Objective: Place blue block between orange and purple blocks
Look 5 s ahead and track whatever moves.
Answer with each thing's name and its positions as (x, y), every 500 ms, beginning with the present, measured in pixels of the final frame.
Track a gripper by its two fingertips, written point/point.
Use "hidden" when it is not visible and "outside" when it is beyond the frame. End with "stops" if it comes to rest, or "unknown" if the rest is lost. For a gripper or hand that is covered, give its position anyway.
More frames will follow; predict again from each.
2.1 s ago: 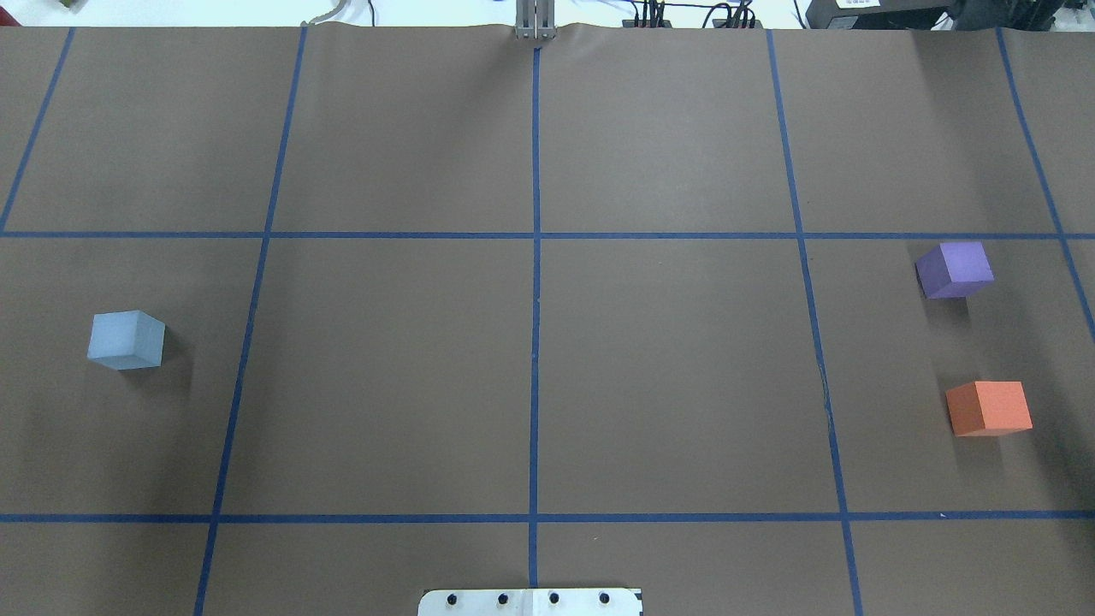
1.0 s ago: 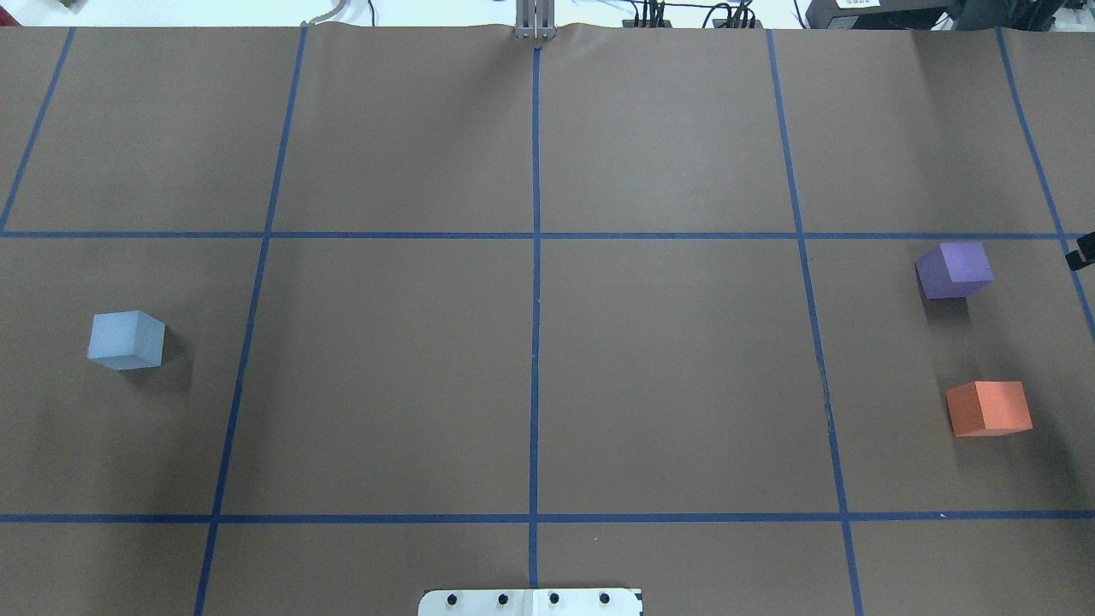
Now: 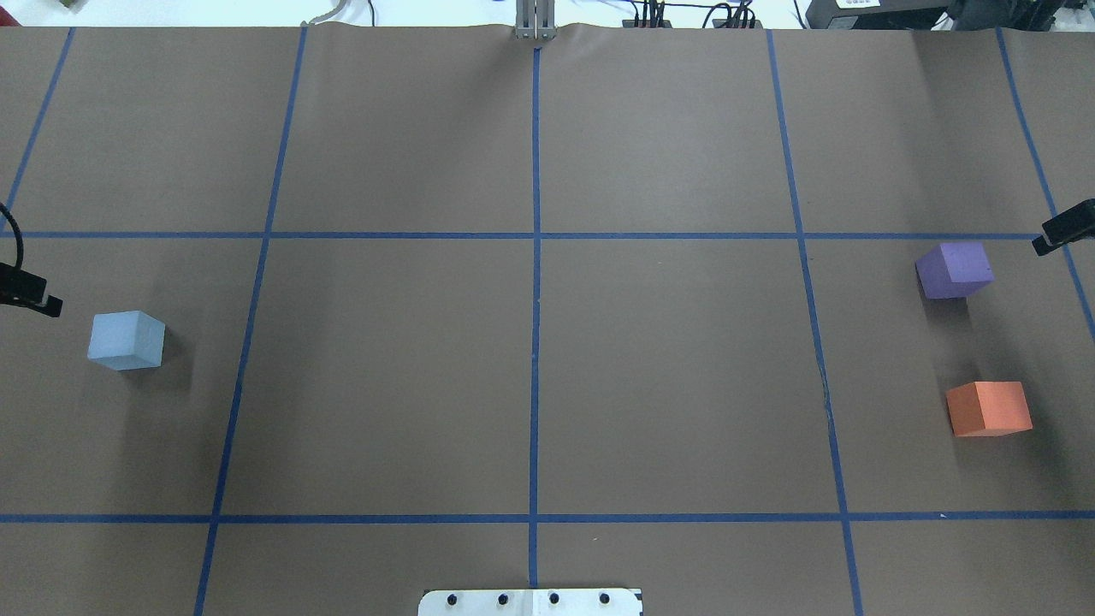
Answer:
light blue block: (127, 339) (127, 339) (127, 339) (143, 333) (265, 319) (454, 339) (558, 332) (631, 327) stops
robot's left gripper: (37, 324)/(102, 319) (68, 341)/(134, 337) (91, 338)/(155, 334) (114, 336)/(158, 334) (243, 302)/(284, 299) (455, 337)/(497, 335) (591, 326)/(628, 325) (607, 329)/(644, 330) (599, 315)/(665, 317) (493, 265)/(569, 266) (335, 233)/(411, 240)
robot's right gripper: (1035, 250)/outside (1034, 252)/(1093, 241) (1034, 255)/(1093, 243) (1032, 258)/(1092, 247) (1030, 257)/(1090, 246) (1024, 250)/(1083, 238) (1021, 246)/(1080, 234) (1014, 244)/(1072, 231) (994, 241)/(1050, 229) (985, 223)/(1041, 212) (830, 242)/(893, 252)

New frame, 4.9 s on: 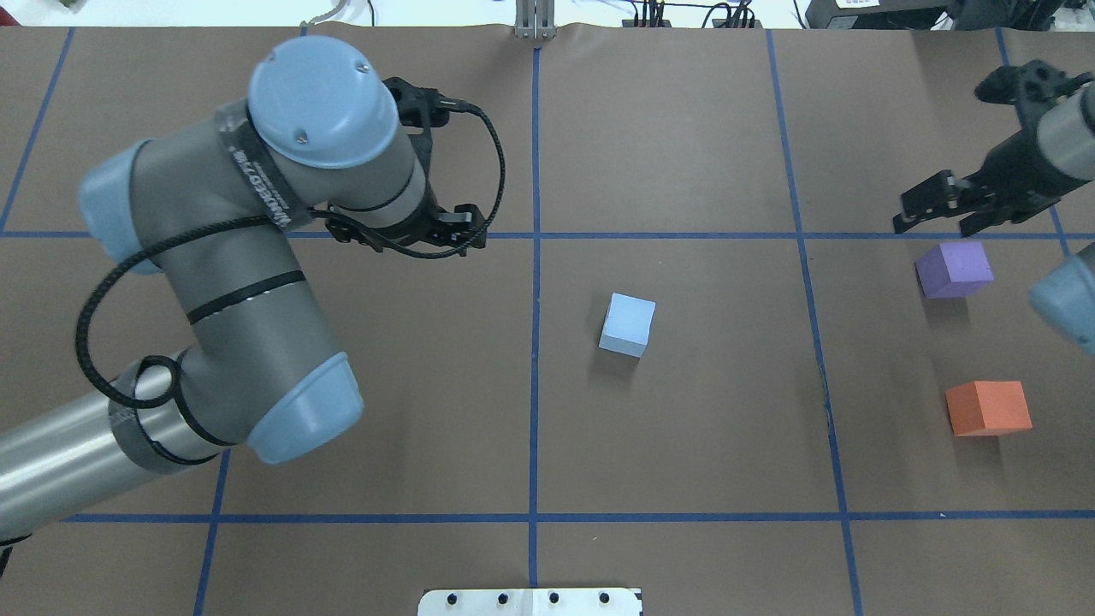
light blue block: (628, 325) (628, 325) (628, 325) (628, 325) (628, 325) (628, 325) (640, 311) (751, 300) (913, 302) (979, 332) (979, 335)
robot's left gripper: (364, 239)/(440, 245) (289, 222)/(366, 232) (286, 223)/(362, 232) (287, 226)/(364, 235) (290, 228)/(366, 237) stops
robot's right gripper: (881, 231)/(943, 235) (670, 295)/(731, 317) (614, 325)/(672, 349) (608, 313)/(664, 342) (603, 306)/(658, 334) (604, 312)/(660, 337) (608, 312)/(645, 328) (709, 263)/(747, 279) (885, 291)/(925, 301) (957, 329)/(997, 333) (969, 340)/(1010, 344)

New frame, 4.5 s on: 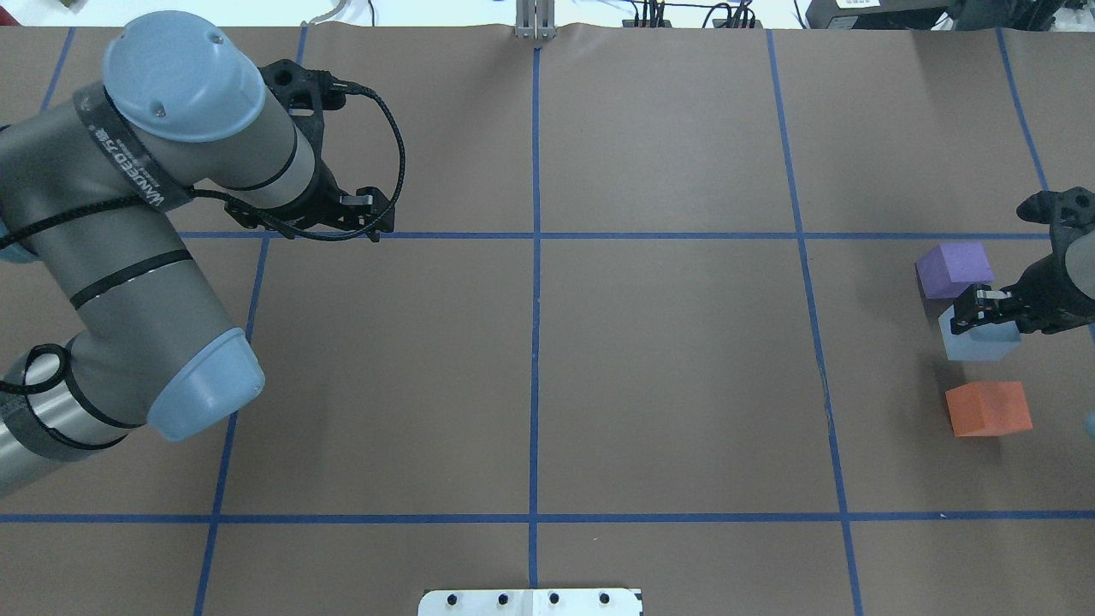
robot's left gripper: (295, 229)/(372, 233) (295, 229)/(373, 233) (296, 230)/(373, 233) (296, 230)/(374, 233) (296, 230)/(374, 233) (296, 230)/(374, 233) (296, 230)/(374, 233) (297, 229)/(375, 232) (271, 217)/(351, 225) (90, 177)/(170, 199) outside
robot's right gripper: (955, 327)/(996, 332) (969, 340)/(1009, 344) (961, 337)/(1002, 341) (955, 333)/(994, 338) (948, 328)/(988, 333) (947, 327)/(986, 332) (946, 327)/(986, 331) (936, 320)/(1000, 327) (964, 273)/(1027, 284) (1039, 229)/outside (1066, 230)/outside

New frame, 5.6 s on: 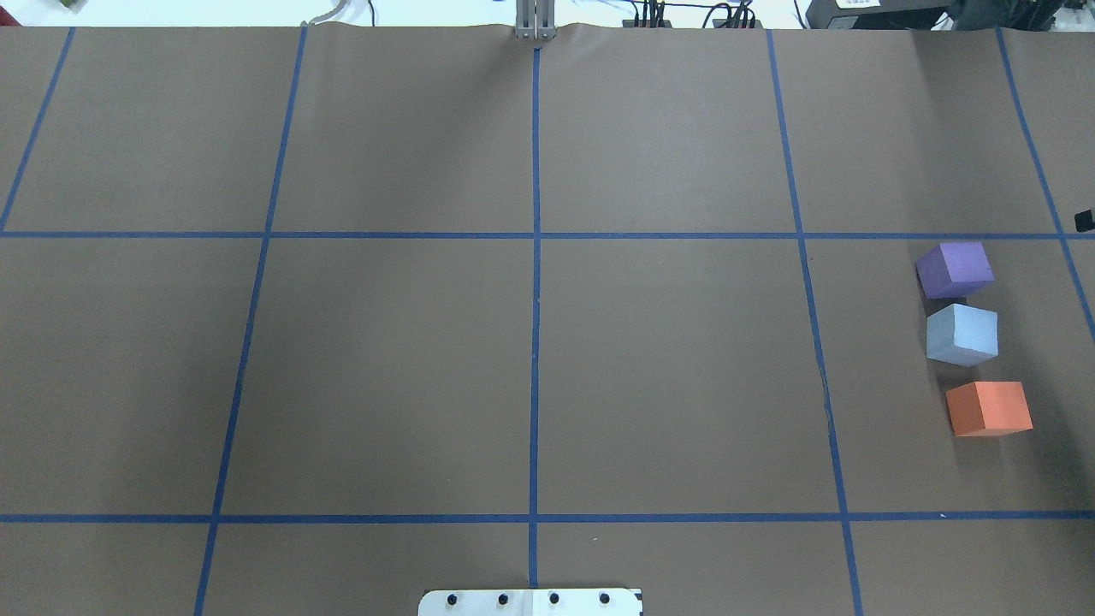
robot's right gripper: (1087, 226)/outside (1090, 247)/outside (1063, 252)/outside outside outside outside outside outside stops

